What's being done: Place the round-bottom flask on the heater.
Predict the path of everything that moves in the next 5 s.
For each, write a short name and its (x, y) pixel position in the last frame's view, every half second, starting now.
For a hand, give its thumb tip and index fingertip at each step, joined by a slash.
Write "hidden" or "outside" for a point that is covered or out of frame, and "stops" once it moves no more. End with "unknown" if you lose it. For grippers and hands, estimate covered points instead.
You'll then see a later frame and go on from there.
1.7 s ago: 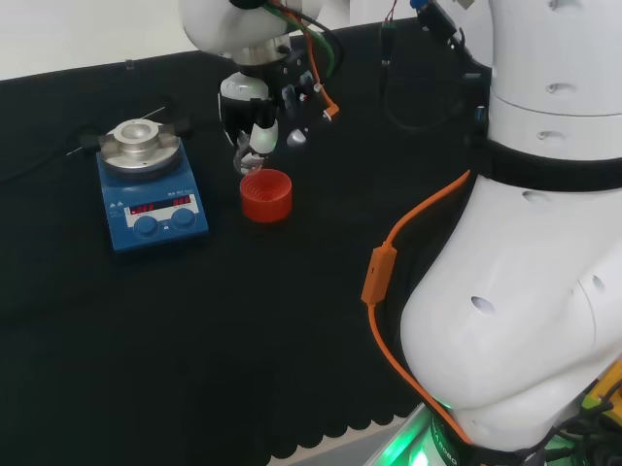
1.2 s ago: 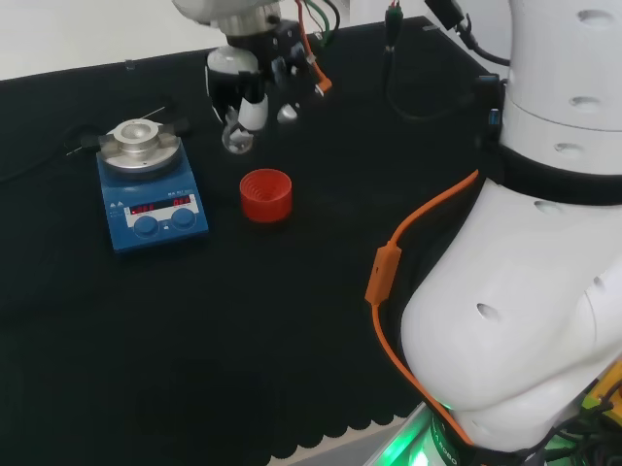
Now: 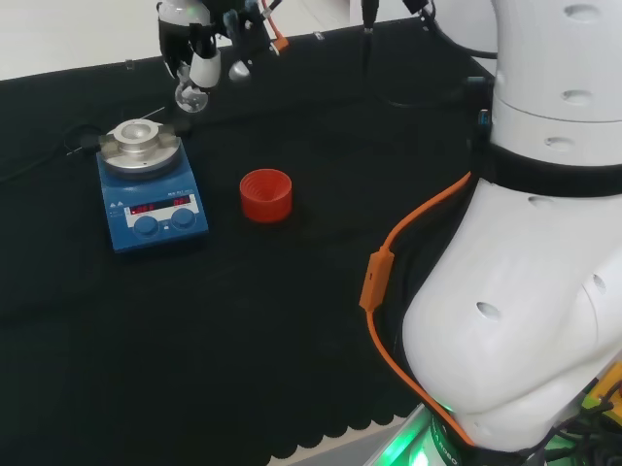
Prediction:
clear glass round-bottom flask: (190, 92) (166, 95) (145, 89) (128, 89) (111, 90) (104, 93) (112, 99) (119, 105) (123, 110) (123, 103) (125, 101)
five-fingered robot hand: (191, 84)/(177, 76) (167, 86)/(153, 80) (146, 79)/(131, 74) (129, 79)/(114, 74) (112, 81)/(97, 76) (105, 84)/(90, 79) (113, 90)/(99, 86) (120, 98)/(105, 93) (124, 104)/(110, 98) (124, 97)/(109, 91) (126, 95)/(112, 89)

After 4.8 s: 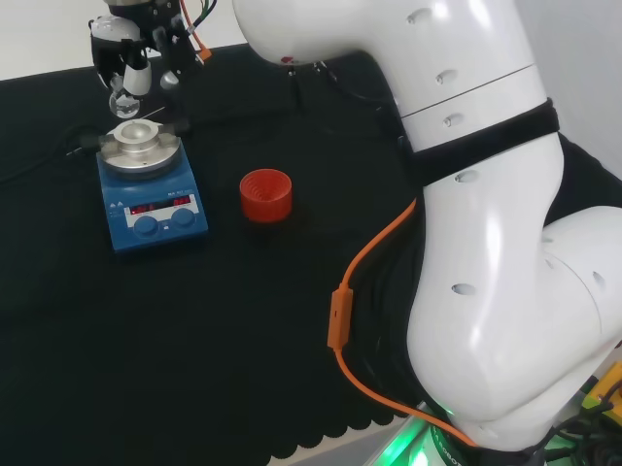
clear glass round-bottom flask: (122, 99) (129, 105) (136, 111) (133, 114) (131, 118) (132, 124) (134, 127) stops
five-fingered robot hand: (123, 93)/(109, 87) (130, 99)/(116, 92) (137, 104)/(122, 97) (133, 107)/(119, 100) (131, 111)/(116, 104) (129, 118)/(114, 110) (131, 121)/(116, 114) (133, 122)/(119, 116) stops

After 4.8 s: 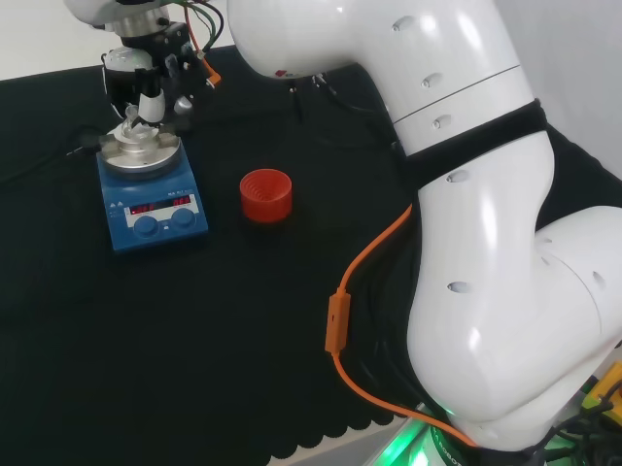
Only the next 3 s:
five-fingered robot hand: (138, 121)/(123, 115) (138, 121)/(123, 115) (137, 122)/(122, 115) (131, 126)/(112, 108) (122, 131)/(95, 89) (128, 127)/(101, 78) (131, 125)/(105, 71)

